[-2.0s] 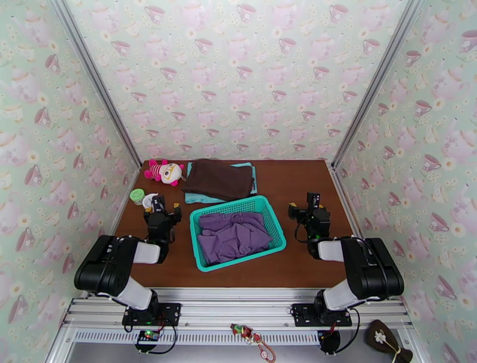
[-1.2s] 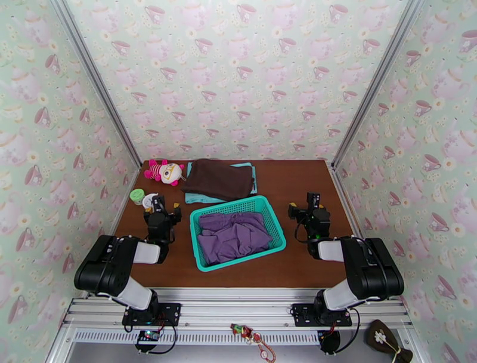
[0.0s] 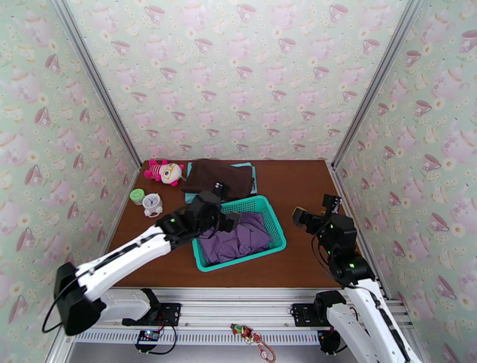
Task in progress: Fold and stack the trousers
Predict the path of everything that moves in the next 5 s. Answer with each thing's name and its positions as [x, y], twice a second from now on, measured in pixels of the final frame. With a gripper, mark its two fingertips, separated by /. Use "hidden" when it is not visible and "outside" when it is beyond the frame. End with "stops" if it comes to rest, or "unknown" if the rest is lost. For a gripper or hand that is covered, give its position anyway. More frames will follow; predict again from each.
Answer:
purple trousers: [233, 236] [234, 237] [239, 236] [202, 221] [108, 187] [94, 193] [123, 215] [142, 226] [151, 228] [169, 234] [200, 232]
teal plastic basket: [237, 233] [237, 233] [240, 233] [240, 233] [240, 233] [241, 229] [243, 223] [271, 222] [310, 204] [305, 175] [302, 173]
left gripper: [213, 208]/[239, 215] [230, 238]/[248, 251] [240, 232]/[245, 236] [196, 203]/[201, 205] [88, 163]/[94, 164] [73, 165]/[79, 164] [104, 186]/[110, 186] [124, 195]/[129, 194] [143, 193]/[148, 193] [171, 202]/[176, 203] [212, 201]/[216, 203]
right gripper: [297, 208]/[326, 215] [288, 223]/[314, 229] [286, 223]/[313, 230] [271, 229]/[296, 231] [234, 243]/[256, 233] [212, 245]/[227, 234] [202, 241]/[209, 235] [222, 232]/[227, 229] [266, 208]/[271, 207] [265, 176]/[269, 175] [270, 169]/[283, 170]

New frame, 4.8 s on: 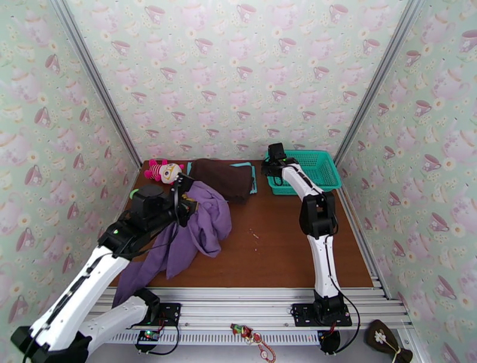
purple trousers: [183, 232] [227, 232] [229, 233] [231, 234] [231, 233] [233, 232] [242, 233] [242, 235] stops
left gripper: [191, 201]/[195, 202] [243, 202]/[247, 205] [227, 223]/[241, 231] [220, 241]/[240, 252] [236, 241]/[252, 251] [227, 238]/[235, 243] [221, 238]/[225, 240] [225, 237]/[229, 240] [210, 232]/[231, 238] [200, 240]/[222, 246] [183, 255]/[200, 261]
right gripper: [264, 172]/[270, 171] [279, 166]/[302, 169] [274, 204]/[296, 207] [270, 237]/[289, 241] [273, 238]/[282, 240] [289, 213]/[293, 215] [306, 194]/[310, 195] [297, 196]/[311, 199] [277, 229]/[298, 234] [272, 254]/[290, 258] [277, 253]/[284, 255]

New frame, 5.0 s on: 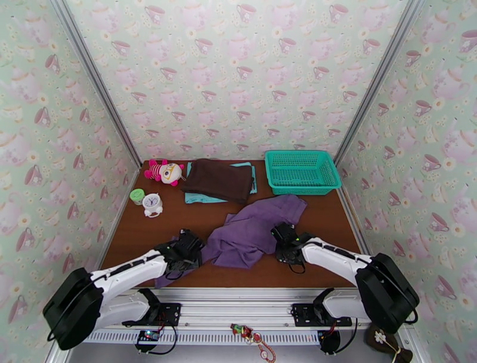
purple trousers: [241, 237] [243, 232] [244, 228] [240, 227] [238, 226] [238, 226] [238, 226] [242, 227] [245, 229] [241, 233] [236, 238]
left gripper: [183, 255]/[200, 261] [186, 231]/[196, 235] [188, 212]/[195, 214] [187, 212]/[203, 218] [188, 238]/[208, 244] [197, 250]/[212, 255] [194, 248]/[200, 251] [172, 235]/[176, 238] [150, 225]/[154, 228] [144, 235]/[148, 237] [137, 244]/[142, 246]
right gripper: [277, 253]/[284, 255] [286, 243]/[293, 245] [290, 236]/[298, 238] [274, 245]/[288, 249] [269, 252]/[282, 254] [273, 245]/[279, 247] [299, 226]/[304, 228] [321, 215]/[325, 217] [336, 210]/[341, 211] [337, 218]/[342, 219] [338, 226]/[343, 227]

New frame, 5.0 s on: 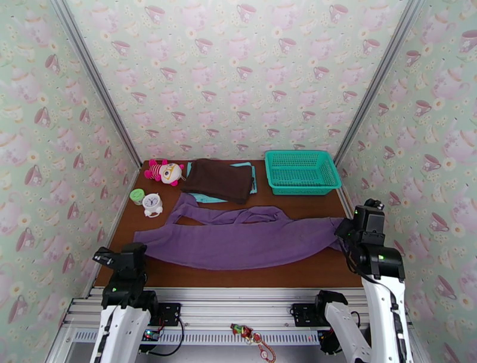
purple trousers: [236, 238] [238, 244] [238, 249] stops
left gripper: [137, 244]/[142, 246] [152, 239]/[167, 243] [162, 235]/[185, 240] [151, 232]/[177, 237] [151, 216]/[179, 219] [168, 211]/[187, 212] [179, 216]/[188, 217] [194, 246]/[201, 247] [187, 249]/[205, 252] [196, 252]/[208, 255] [200, 250]/[205, 253]
right gripper: [338, 226]/[343, 227] [332, 218]/[349, 223] [319, 214]/[346, 221] [288, 220]/[312, 226] [285, 223]/[308, 229] [283, 224]/[306, 230] [284, 224]/[307, 230] [288, 224]/[311, 230] [285, 222]/[308, 228] [281, 221]/[305, 227] [281, 221]/[304, 227]

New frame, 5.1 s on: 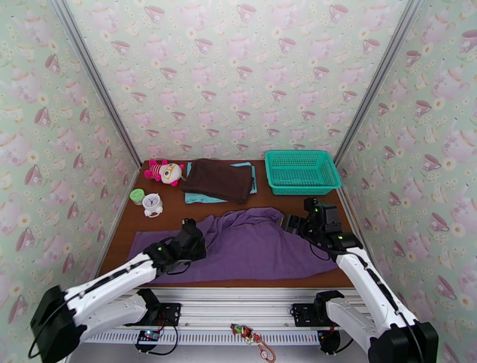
purple trousers: [238, 251] [233, 249] stops
left gripper: [200, 249]/[204, 252] [175, 212]/[179, 213] [164, 203]/[189, 203] [197, 239]/[217, 243] [205, 233]/[220, 238] [207, 223]/[218, 226] [207, 211]/[215, 213] [208, 199]/[212, 200] [209, 195]/[216, 197] [212, 212]/[226, 218] [259, 211]/[276, 222]
right gripper: [281, 221]/[304, 227] [281, 221]/[304, 227] [282, 221]/[305, 228] [281, 222]/[304, 228] [281, 222]/[304, 228] [276, 223]/[295, 228] [270, 225]/[283, 228] [264, 226]/[271, 228] [272, 217]/[279, 219] [287, 218]/[304, 223] [300, 211]/[319, 225]

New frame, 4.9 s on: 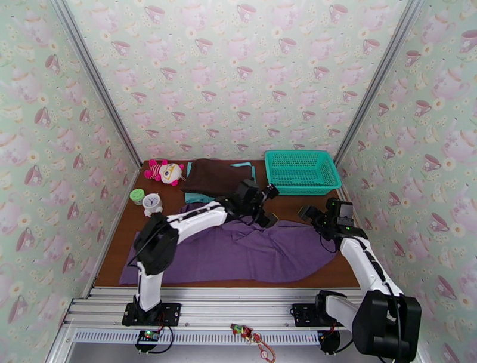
left gripper: [257, 208]/[277, 220] [264, 221]/[273, 227] [274, 243]/[278, 247] [270, 267]/[274, 295] [253, 249]/[270, 267] [239, 243]/[260, 255] [226, 243]/[248, 253] [214, 243]/[237, 251] [220, 241]/[242, 249] [224, 232]/[245, 239] [216, 230]/[237, 236]
right gripper: [300, 211]/[319, 225] [301, 211]/[320, 225] [303, 212]/[322, 227] [302, 214]/[321, 229] [282, 219]/[299, 226] [281, 218]/[294, 221] [287, 214]/[296, 217] [292, 211]/[297, 212] [287, 200]/[292, 202] [283, 207]/[298, 211] [290, 207]/[304, 216]

